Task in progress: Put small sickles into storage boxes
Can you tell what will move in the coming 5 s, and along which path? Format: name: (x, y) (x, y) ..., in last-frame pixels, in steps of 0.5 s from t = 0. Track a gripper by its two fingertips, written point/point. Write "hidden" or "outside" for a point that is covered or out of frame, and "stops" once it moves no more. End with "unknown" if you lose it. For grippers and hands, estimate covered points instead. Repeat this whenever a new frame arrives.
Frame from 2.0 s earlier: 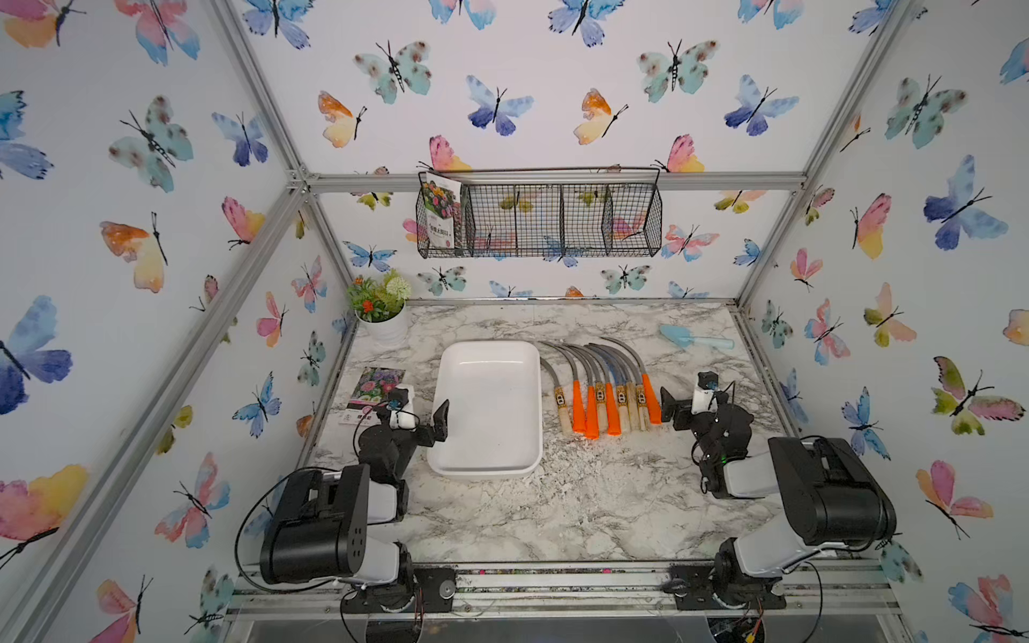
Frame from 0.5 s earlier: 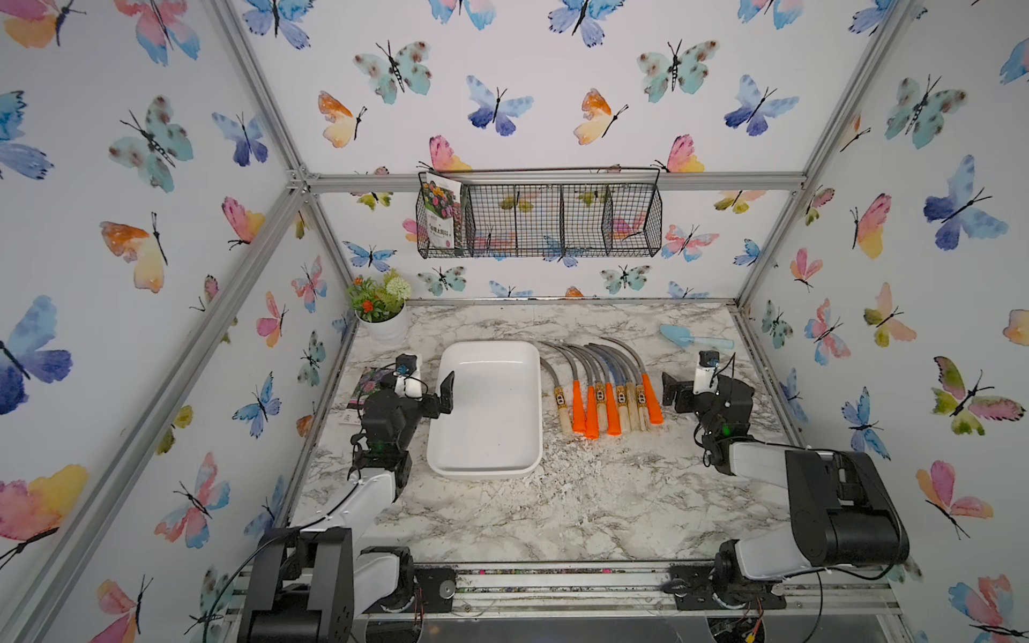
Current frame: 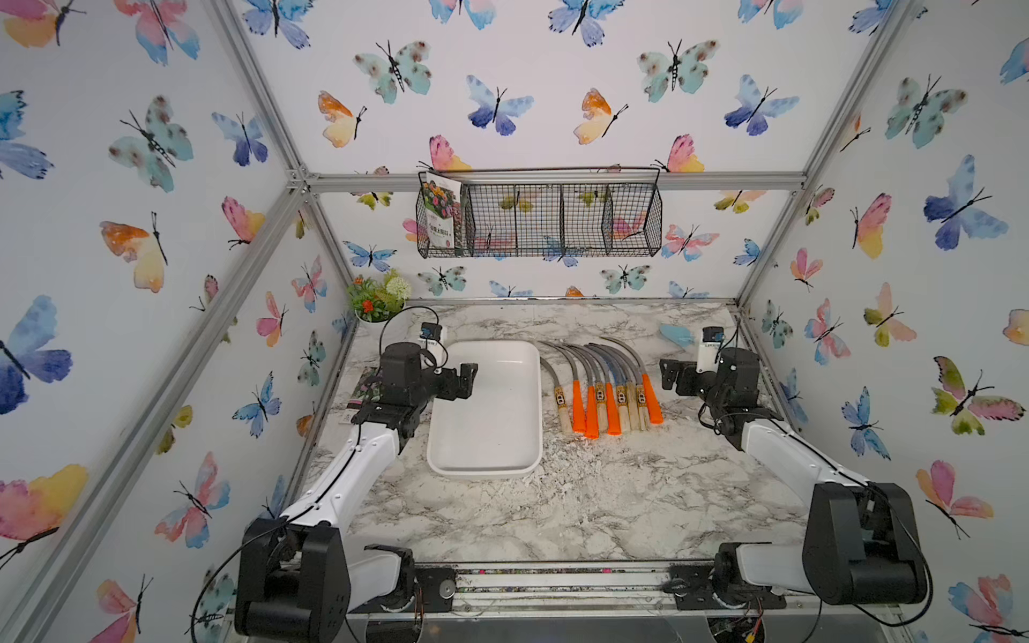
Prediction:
wooden-handled sickle: (555, 391) (555, 391) (555, 391) (555, 391) (555, 391) (555, 391) (557, 385) (559, 380) (565, 375) (569, 372) (574, 360)
robot's left gripper: (435, 360)/(475, 367) (471, 383)/(510, 391) (469, 405)/(510, 412) (464, 416)/(505, 422) (465, 418)/(506, 423) (467, 419)/(508, 424) (467, 419)/(508, 424) (467, 418)/(508, 423) (466, 411)/(507, 417) stops
robot's right gripper: (659, 362)/(695, 363) (624, 380)/(660, 381) (570, 403)/(607, 398) (561, 409)/(584, 405) (561, 415)/(573, 412) (559, 420)/(569, 417) (560, 419)/(568, 417) (564, 398)/(573, 396) (573, 400)/(582, 398) (578, 398)/(587, 398) (580, 389)/(589, 389)

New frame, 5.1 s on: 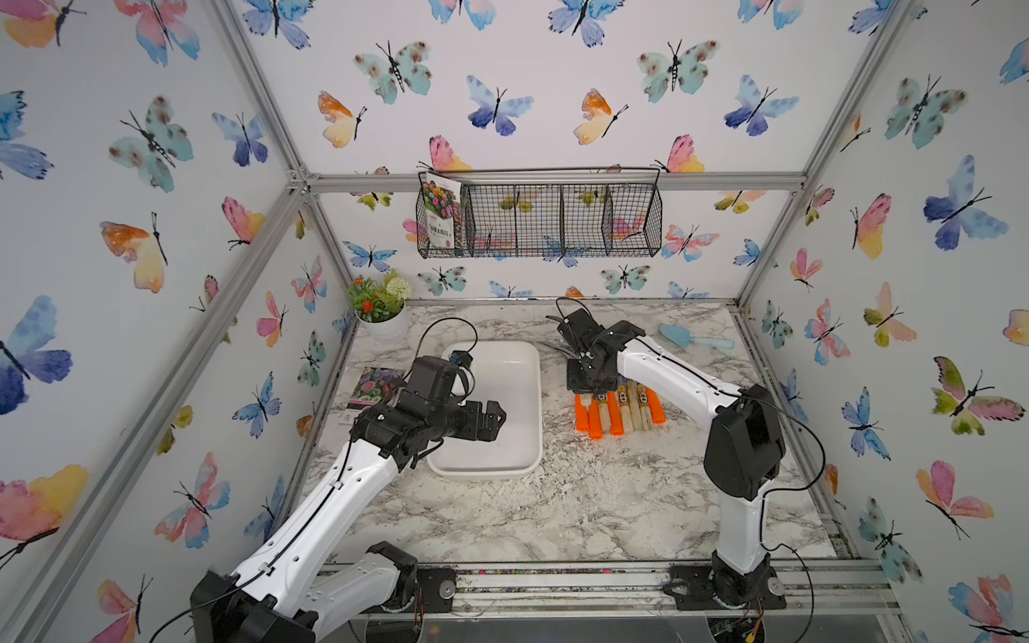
wooden-handled sickle: (576, 357) (576, 354) (555, 368) (533, 388) (523, 403) (513, 408) stops
robot's left gripper: (461, 410)/(503, 417) (456, 413)/(499, 418) (451, 418)/(495, 422) (447, 427)/(491, 431) (443, 431)/(487, 434) (442, 435)/(486, 438) (441, 435)/(485, 438) (441, 434)/(485, 437) (446, 424)/(490, 427) (465, 414)/(506, 416) (480, 405)/(520, 408)
robot's right gripper: (578, 387)/(588, 388) (572, 388)/(581, 390) (548, 403)/(558, 405) (526, 423)/(536, 424) (519, 438)/(529, 439) (509, 434)/(518, 435) (503, 436)/(520, 437) (483, 429)/(522, 432) (479, 414)/(519, 415) (503, 392)/(542, 395) (539, 387)/(577, 392)

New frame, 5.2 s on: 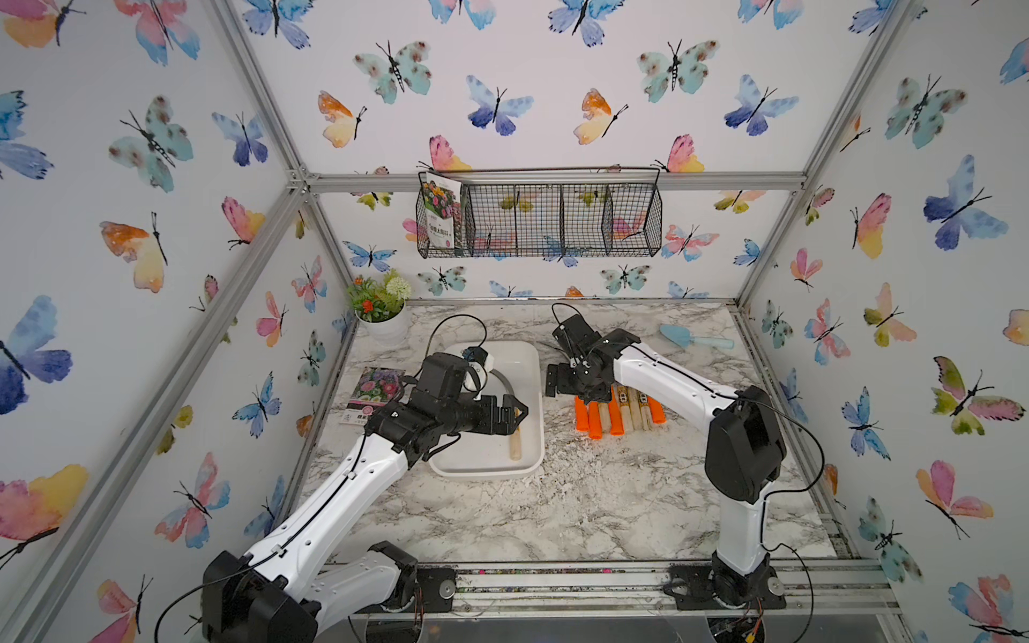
robot's left gripper: (488, 407)/(526, 411) (498, 419)/(534, 425) stops
robot's right gripper: (549, 392)/(588, 396) (568, 413)/(595, 414) (572, 420)/(590, 420) (575, 418)/(588, 417) (576, 418)/(587, 417) (577, 414)/(588, 414) (579, 410)/(590, 410) (578, 414)/(589, 414) (569, 424)/(585, 423) stops

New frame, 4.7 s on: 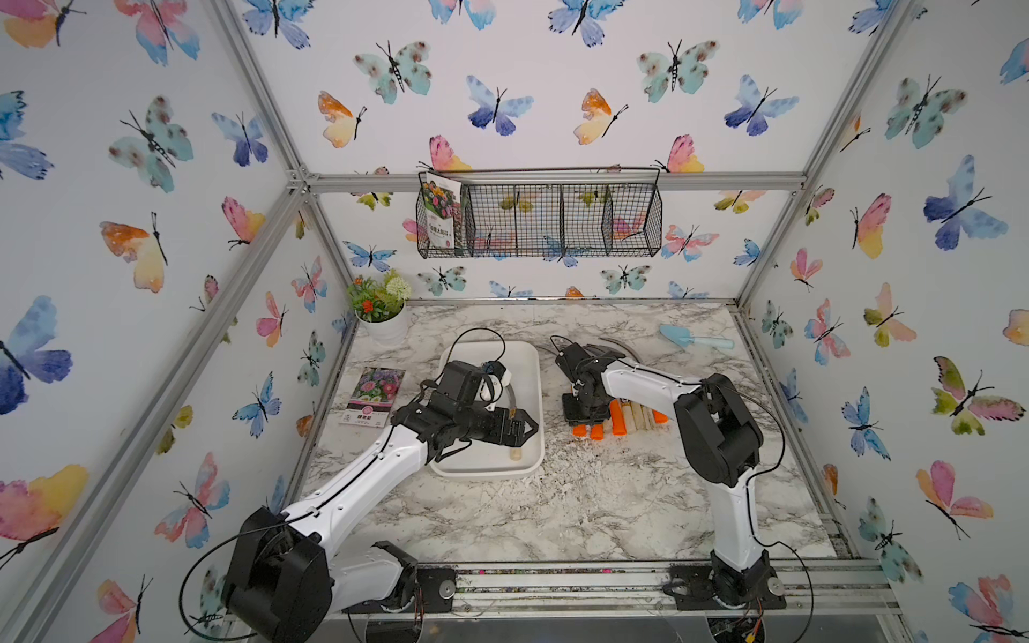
orange-handled sickle: (572, 391) (572, 391) (576, 394) (577, 384) (582, 378) (577, 365) (574, 363) (543, 363) (520, 381) (509, 395) (502, 407)
robot's left gripper: (501, 421)/(536, 428) (501, 421)/(536, 428) (501, 421)/(536, 427) (501, 419)/(536, 425) (501, 414)/(536, 420) (497, 414)/(534, 420) (492, 411)/(529, 418) (479, 417)/(519, 424) (466, 426)/(506, 429) (450, 437)/(492, 438) (440, 446)/(483, 446)
robot's right gripper: (570, 425)/(583, 425) (571, 425)/(582, 424) (576, 428)/(587, 427) (578, 417)/(590, 416) (584, 413)/(595, 412) (581, 396)/(593, 396) (574, 397)/(586, 397) (547, 400)/(559, 399) (524, 421)/(536, 419) (513, 431)/(525, 430) (501, 443)/(513, 442)

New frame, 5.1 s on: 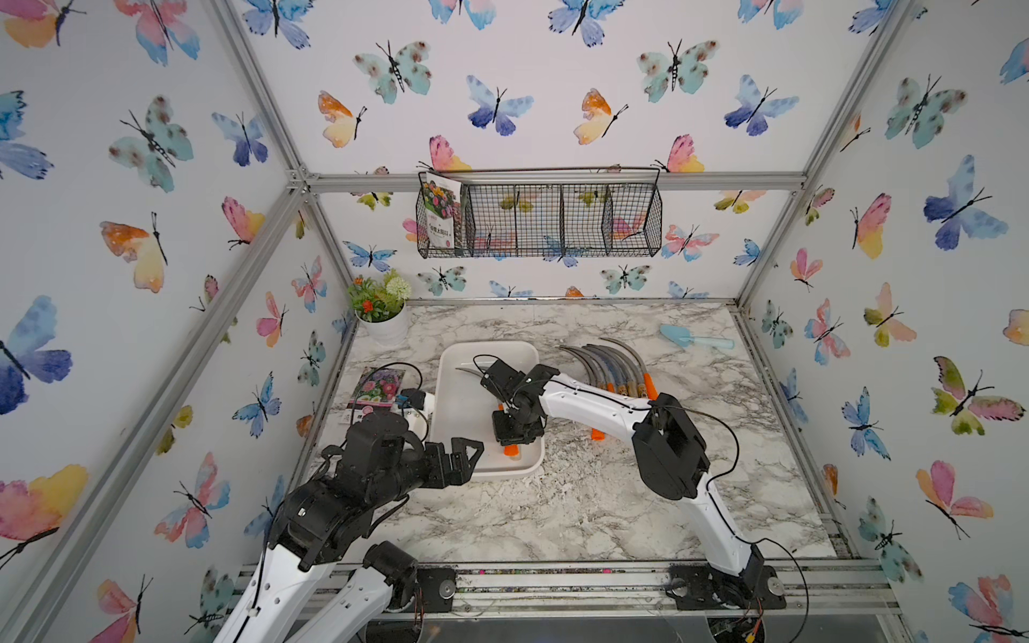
robot's left gripper: (439, 447)/(482, 447) (438, 448)/(481, 448) (443, 444)/(485, 445) (458, 435)/(499, 437) (475, 429)/(514, 432) (489, 425)/(527, 430) (504, 421)/(539, 427) (516, 413)/(549, 418) (522, 412)/(555, 417) stops
robot's right gripper: (501, 444)/(512, 443) (497, 443)/(514, 441) (486, 430)/(526, 425) (500, 418)/(541, 413) (529, 419)/(570, 414) (555, 412)/(596, 410) (579, 418)/(610, 418) (598, 414)/(612, 414) stops

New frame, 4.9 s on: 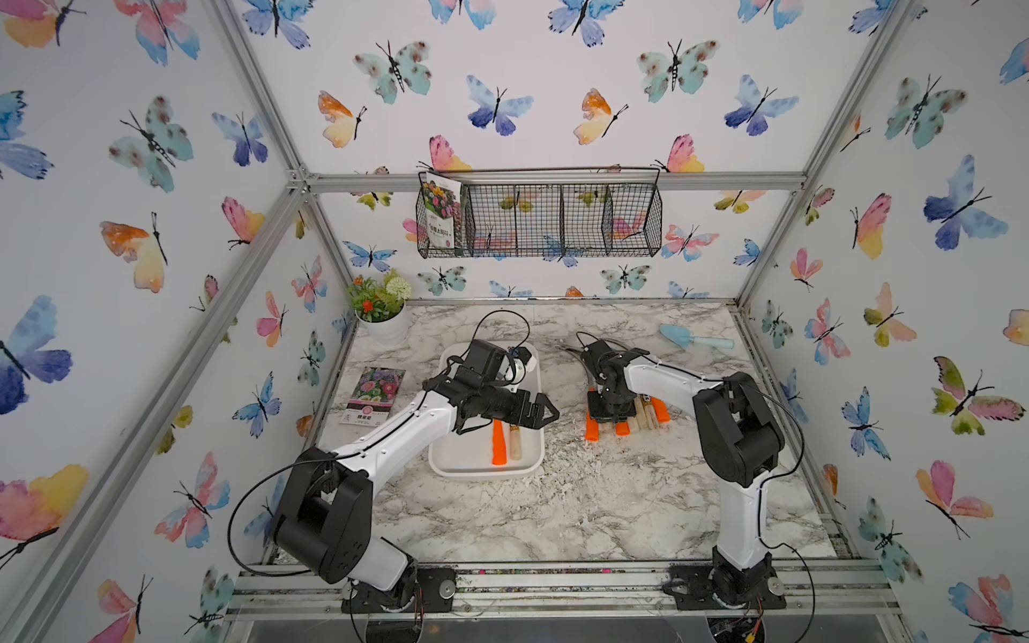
wooden-handled sickle: (600, 386) (600, 376) (600, 370) (595, 363) (576, 365) (542, 371) (513, 387) (500, 399) (493, 406) stops
robot's left gripper: (525, 408)/(557, 415) (523, 409)/(555, 417) (520, 404)/(552, 414) (512, 409)/(546, 419) (500, 419)/(535, 428) (487, 429)/(523, 438) (472, 437)/(510, 446) (463, 444)/(502, 452) stops
robot's right gripper: (601, 420)/(610, 420) (603, 411)/(612, 411) (602, 408)/(611, 408) (598, 400)/(607, 401) (577, 409)/(587, 409) (548, 415)/(558, 414) (522, 428)/(532, 427) (512, 442)/(522, 440) (502, 441)/(511, 440) (494, 440)/(513, 436) (492, 434)/(522, 428)

